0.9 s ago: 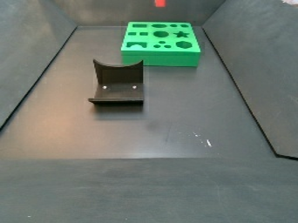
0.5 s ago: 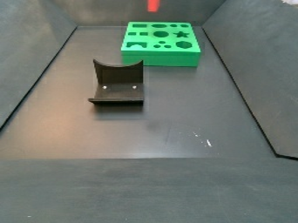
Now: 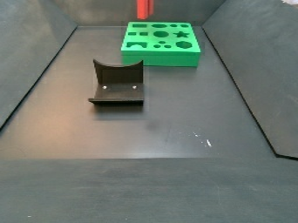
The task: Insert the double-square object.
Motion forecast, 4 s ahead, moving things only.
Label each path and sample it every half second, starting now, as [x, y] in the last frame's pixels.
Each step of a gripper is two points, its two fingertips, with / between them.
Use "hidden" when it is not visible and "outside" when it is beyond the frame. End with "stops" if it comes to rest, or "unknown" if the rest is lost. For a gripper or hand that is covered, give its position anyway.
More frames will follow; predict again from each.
red double-square peg: [145, 8] [145, 10] [144, 11] [143, 12] [140, 13] [138, 14] [138, 15] [138, 17] [136, 19]
robot gripper: outside outside outside outside outside outside [144, 6]/[144, 3] [144, 11]/[144, 8] [142, 16]/[142, 14]

